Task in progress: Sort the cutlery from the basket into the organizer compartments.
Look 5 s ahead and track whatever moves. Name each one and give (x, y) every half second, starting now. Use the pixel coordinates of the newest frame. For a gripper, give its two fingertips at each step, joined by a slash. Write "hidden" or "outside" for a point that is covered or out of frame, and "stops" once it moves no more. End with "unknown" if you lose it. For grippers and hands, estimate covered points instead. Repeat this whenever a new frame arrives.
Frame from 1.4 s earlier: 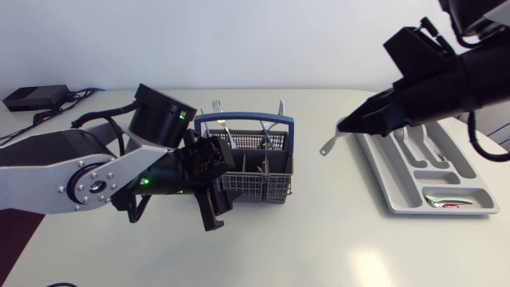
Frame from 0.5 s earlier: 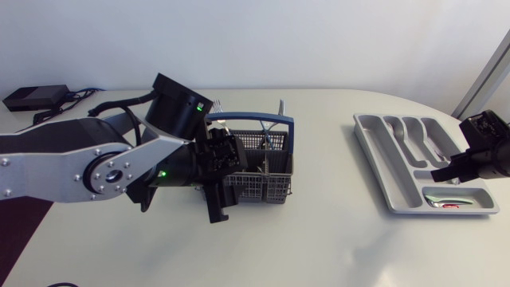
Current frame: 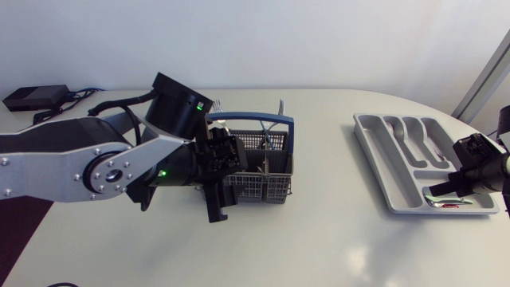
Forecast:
round-bowled silver spoon: hidden hidden hidden hidden hidden hidden hidden hidden (228, 156) (250, 147) (292, 143)
silver fork: (227, 132) hidden hidden hidden hidden hidden hidden hidden hidden hidden (220, 140)
robot's left gripper: (239, 161)/(244, 193) (247, 159)/(248, 185) (255, 162)/(252, 175) (254, 165)/(250, 174) (256, 165)/(252, 173) (262, 168)/(257, 176) (263, 170)/(258, 177) (263, 158)/(258, 166) (260, 145)/(257, 154) (254, 128)/(254, 128) (285, 134)/(285, 134)
robot's right gripper: (452, 187)/(452, 187) (438, 204)/(463, 197) (434, 197)/(471, 188) (426, 190)/(464, 179) (425, 189)/(463, 178) (424, 188)/(461, 177) (424, 189)/(461, 178) (424, 188)/(461, 178) (425, 186)/(464, 174) (398, 179)/(436, 159) (355, 184)/(388, 155)

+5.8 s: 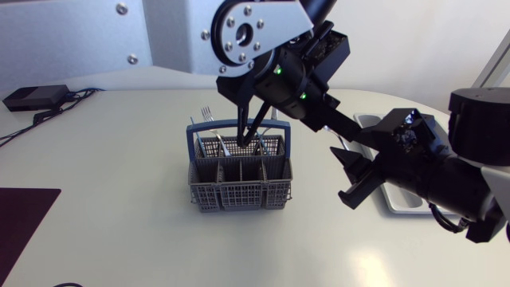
round-bowled silver spoon: (342, 143) (343, 146) (348, 158) (377, 177) (419, 189) (457, 197) (460, 197) (459, 200) stops
robot's left gripper: (324, 126)/(324, 126) (324, 130)/(324, 130) (319, 116)/(337, 127) (261, 54)/(302, 75) (197, 84)/(231, 111) (178, 117)/(210, 147) (160, 138)/(191, 168) (149, 135)/(180, 161) (159, 147)/(178, 161) (184, 142)/(186, 143) (203, 148)/(203, 148)
robot's right gripper: (330, 150)/(345, 136) (333, 146)/(336, 143) (334, 149)/(334, 149) (365, 175)/(365, 175) (420, 187)/(420, 187) (445, 199)/(445, 199) (455, 197)/(455, 197) (449, 201)/(453, 187) (380, 188)/(381, 176) (304, 199)/(304, 199) (280, 197)/(280, 197)

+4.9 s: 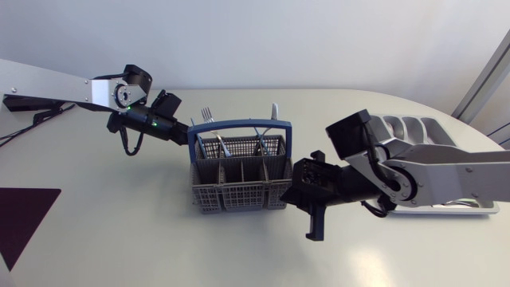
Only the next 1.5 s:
silver fork: (265, 134) (261, 131) (257, 127) (253, 125)
blue-handled utensil: (264, 147) (262, 142) (260, 138) (255, 133)
robot's left gripper: (204, 146)/(205, 146) (197, 172)/(197, 172) (193, 140)/(193, 140) (205, 150)/(205, 150)
robot's right gripper: (281, 202)/(281, 202) (289, 175)/(289, 175) (289, 172)/(289, 172) (287, 168)/(287, 168)

